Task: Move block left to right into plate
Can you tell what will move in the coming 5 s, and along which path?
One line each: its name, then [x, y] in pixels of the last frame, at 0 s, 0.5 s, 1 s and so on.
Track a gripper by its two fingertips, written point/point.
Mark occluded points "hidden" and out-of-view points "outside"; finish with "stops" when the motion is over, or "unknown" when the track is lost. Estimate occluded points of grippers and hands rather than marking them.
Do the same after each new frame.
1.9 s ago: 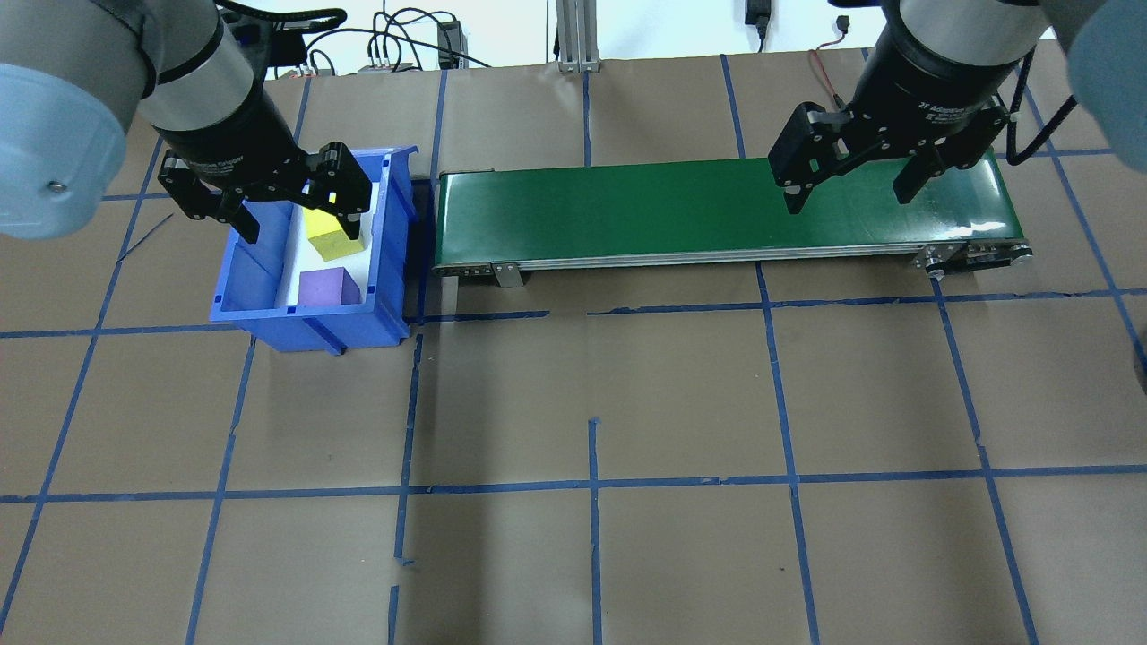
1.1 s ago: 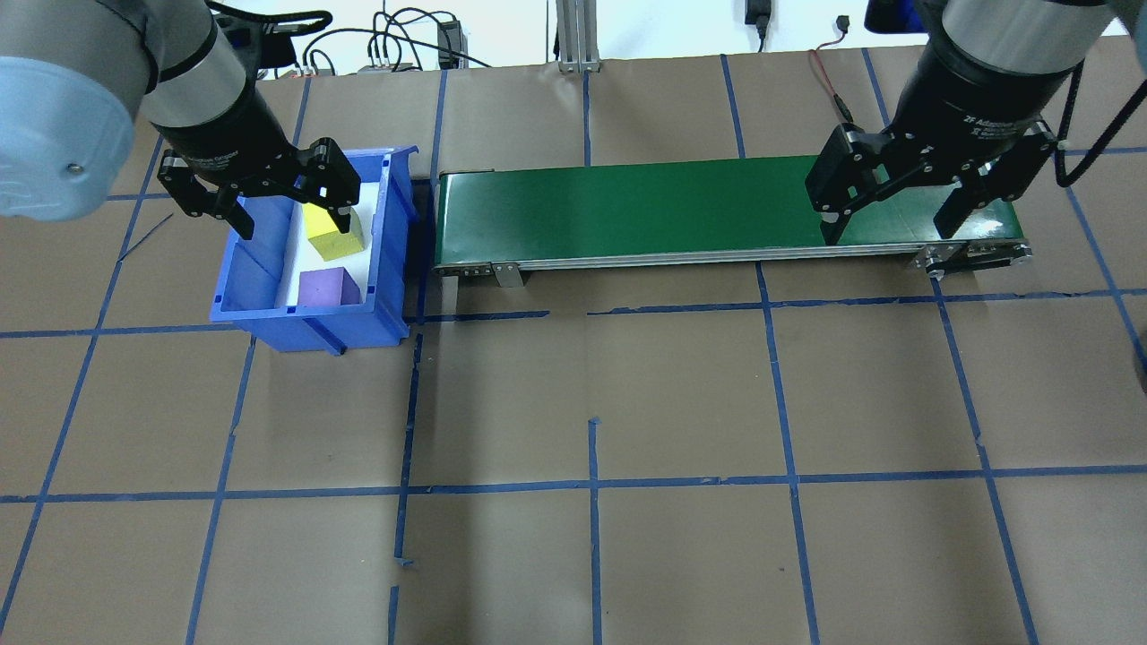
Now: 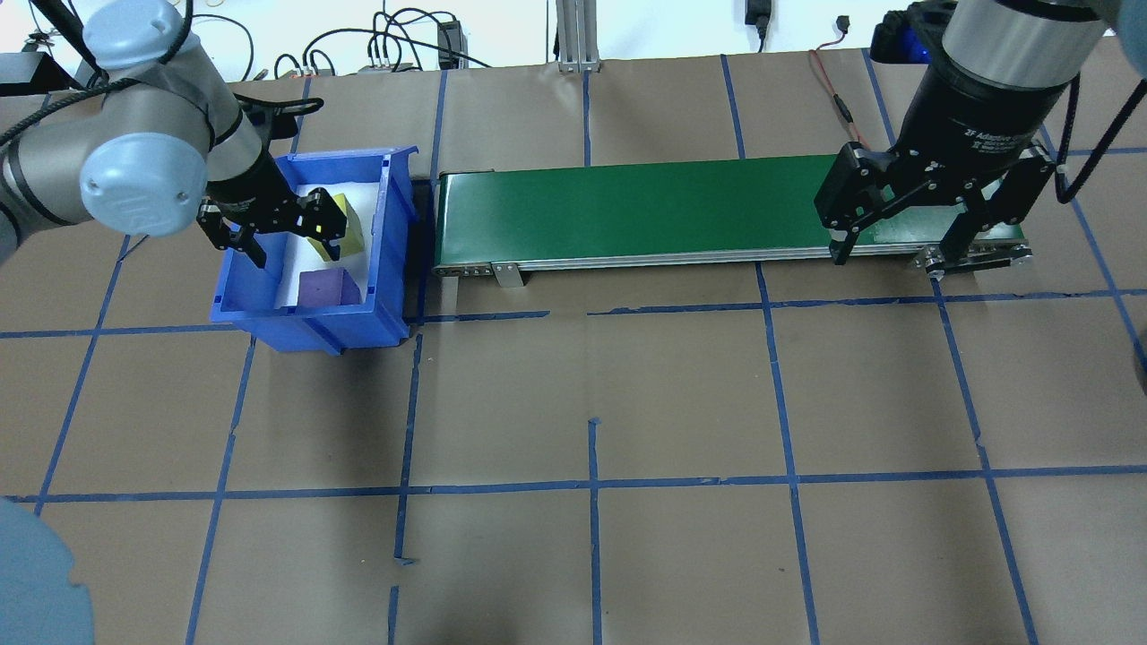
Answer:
purple block: [328, 292] [328, 292] [327, 291] [313, 266] [366, 251] [432, 213] [469, 192] [484, 197] [504, 198] [527, 197] [551, 196]
robot's left gripper: [264, 260]/[333, 254] [287, 288]/[351, 282] [319, 301]/[340, 300] [299, 258]/[323, 257] [350, 240]/[379, 237] [424, 204]/[449, 200] [452, 183]/[483, 178] [437, 188]/[501, 177] [412, 148]/[482, 138] [295, 141]/[373, 135] [271, 178]/[341, 173]
robot's right gripper: [839, 256]/[943, 255] [844, 256]/[949, 255] [842, 245]/[947, 246] [839, 231]/[949, 242] [842, 197]/[949, 204] [835, 181]/[938, 191] [831, 187]/[931, 195] [838, 193]/[939, 199] [839, 195]/[941, 200] [842, 190]/[946, 195] [853, 174]/[956, 180]

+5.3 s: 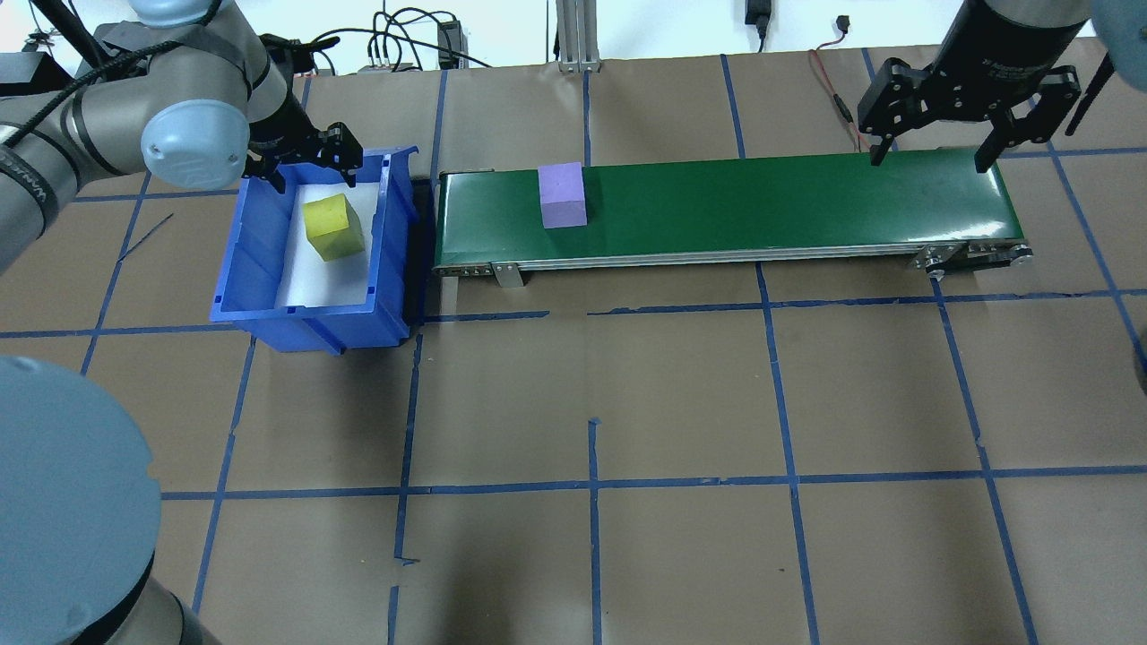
purple block: [563, 195] [586, 195] [610, 193] [635, 192] [658, 191] [680, 190] [703, 188] [726, 188] [751, 186] [775, 185] [801, 185]
yellow block: [333, 228] [333, 228] [333, 228] [326, 216] [344, 177] [385, 144] [463, 172] [475, 188] [501, 186] [525, 186] [548, 185]
robot's left gripper: [285, 187]/[351, 182] [297, 199]/[360, 193] [309, 223]/[355, 217] [325, 237]/[340, 235] [305, 170]/[322, 168] [388, 156]/[406, 152] [460, 186]/[483, 182] [444, 194]/[507, 184] [409, 173]/[482, 162] [346, 209]/[436, 198] [284, 221]/[376, 204]
robot's right gripper: [877, 158]/[975, 164] [910, 137]/[995, 135] [912, 146]/[990, 141] [876, 140]/[943, 138] [855, 154]/[914, 151] [846, 149]/[905, 151] [833, 141]/[890, 151] [822, 145]/[878, 158] stops

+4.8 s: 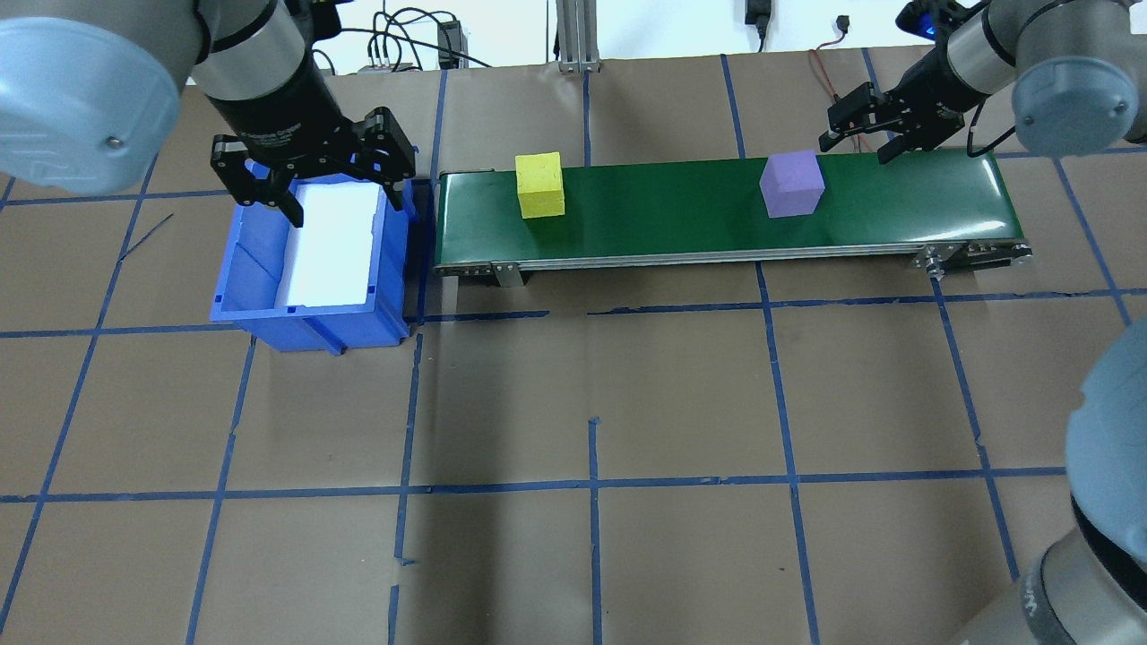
purple block: [792, 185] [819, 185] [844, 184] [882, 178] [933, 168] [1106, 206] hidden hidden hidden hidden hidden
yellow block: [539, 185] [566, 185] [590, 184] [614, 182] [638, 181] [663, 179] [688, 179] [713, 178] [738, 177] [762, 176] [786, 174]
robot's left gripper: [302, 220]/[395, 205] [275, 224]/[367, 205] [276, 227]/[368, 213] [271, 230]/[362, 221] stops
robot's right gripper: [821, 147]/[877, 159] [819, 156]/[874, 167] [821, 176]/[860, 183] [851, 186]/[877, 185] [912, 170]/[926, 170] [1104, 208]/[1122, 206] outside outside outside [1110, 229]/outside [930, 145]/[989, 151]

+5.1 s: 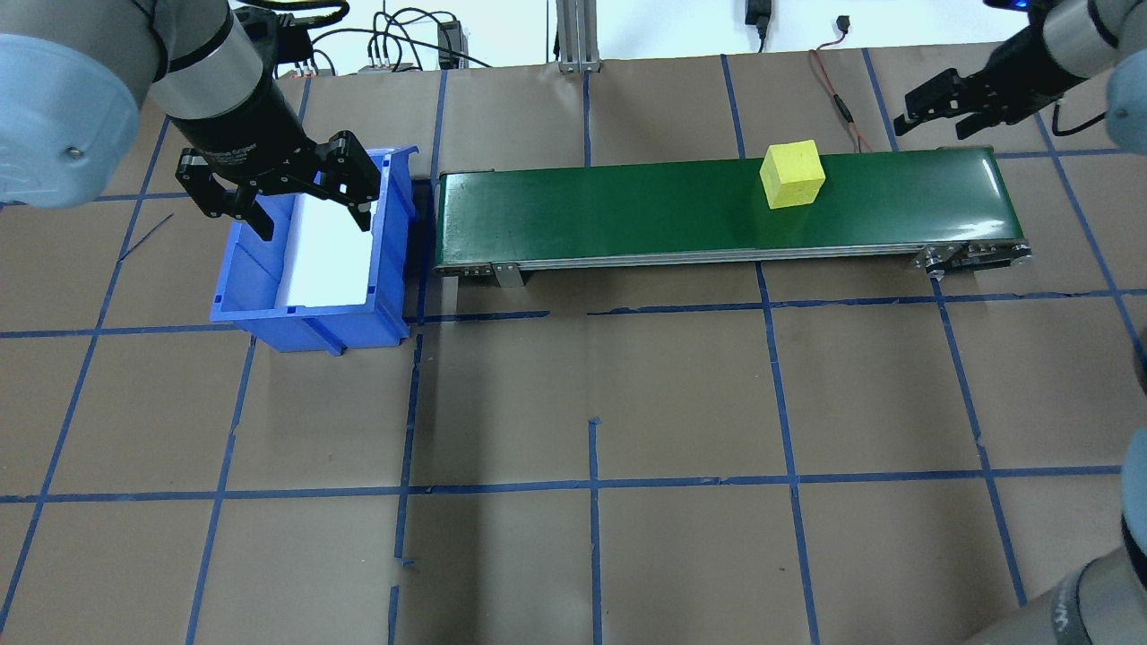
yellow block: [792, 174] [818, 172] [866, 169] [917, 165] [1097, 249] hidden hidden hidden hidden hidden hidden
robot's right gripper: [896, 129]/[955, 133] [816, 140]/[872, 130] [826, 168]/[834, 168] [897, 167]/[902, 167] [1100, 277]/[1111, 277] outside outside outside outside outside [1034, 152]/[1145, 147]

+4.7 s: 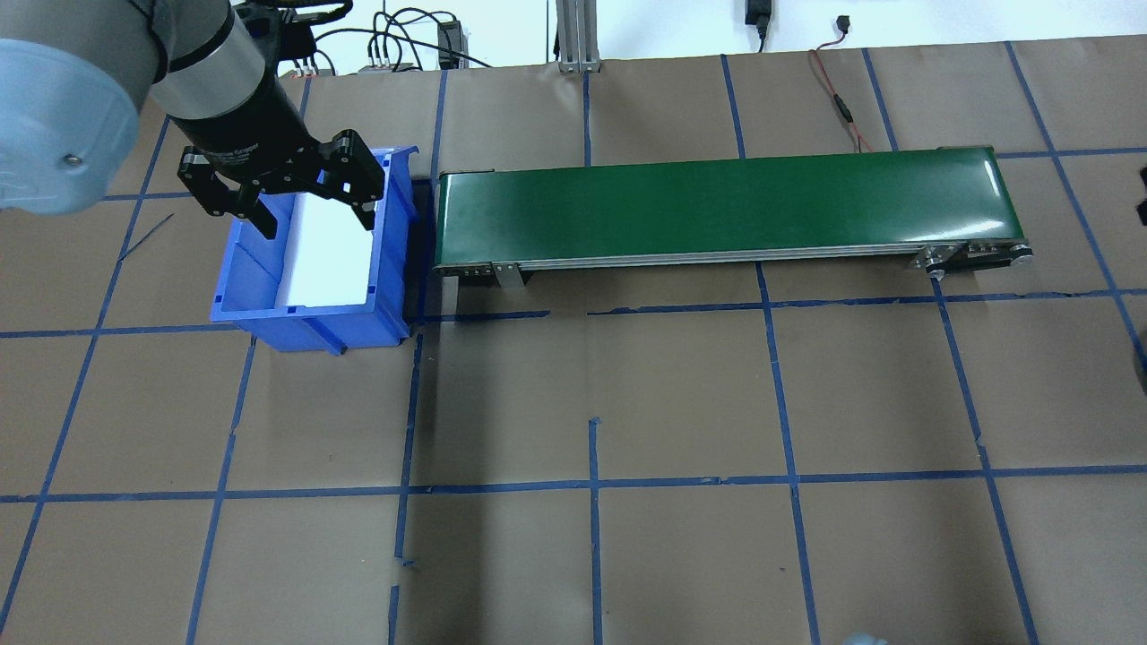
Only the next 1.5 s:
robot's right gripper: [1144, 217]/outside [957, 121]/[1063, 113] [796, 135]/[894, 132] [770, 141]/[866, 145]

